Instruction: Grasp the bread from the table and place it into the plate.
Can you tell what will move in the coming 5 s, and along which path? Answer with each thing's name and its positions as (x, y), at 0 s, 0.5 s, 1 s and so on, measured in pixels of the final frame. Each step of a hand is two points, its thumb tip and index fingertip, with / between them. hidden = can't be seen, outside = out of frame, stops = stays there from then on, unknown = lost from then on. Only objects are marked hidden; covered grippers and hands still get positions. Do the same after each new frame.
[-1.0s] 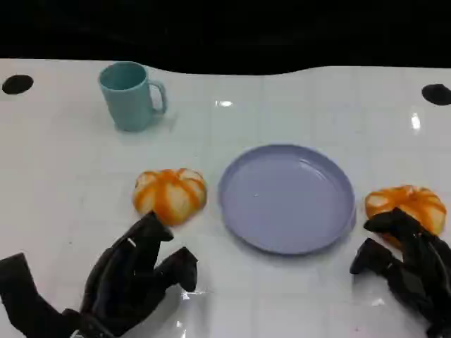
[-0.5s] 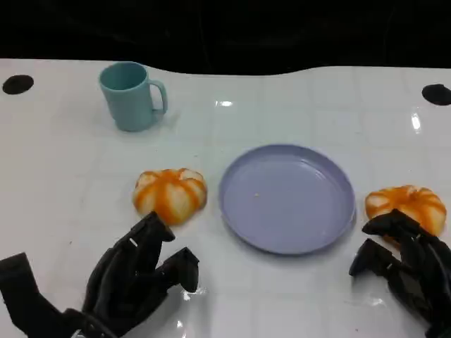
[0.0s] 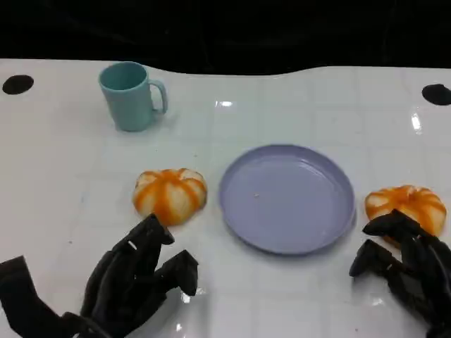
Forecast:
orange-striped bread roll: (170, 196) (170, 196) (170, 196) (170, 196) (170, 196) (172, 194) (173, 189) (178, 185) (170, 160) (214, 144) (276, 152)
left robot hand: (191, 293)/(172, 241) (214, 254)/(214, 206) (203, 246)/(209, 191) (193, 238)/(204, 175) (183, 230)/(199, 159) (173, 223)/(185, 173) (170, 214)/(181, 174) (173, 210)/(188, 169) (165, 187)/(175, 144) (204, 175)/(219, 128) (261, 183)/(281, 136)

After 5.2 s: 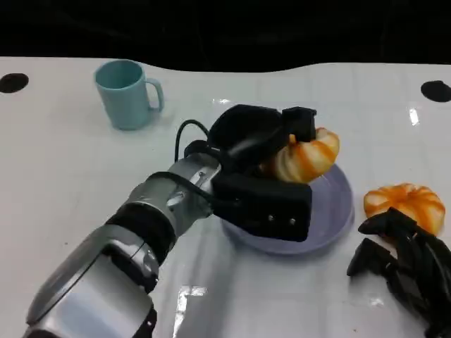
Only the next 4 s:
orange-striped bread roll: (300, 155) (298, 166) (297, 185) (305, 220) stops
left robot hand: (284, 186)/(306, 139) (284, 192)/(306, 150) (279, 191)/(300, 153) (274, 185)/(293, 146) (283, 170)/(300, 125) (261, 184)/(264, 134) (228, 217)/(214, 164) (198, 269)/(173, 222) (195, 288)/(171, 238)

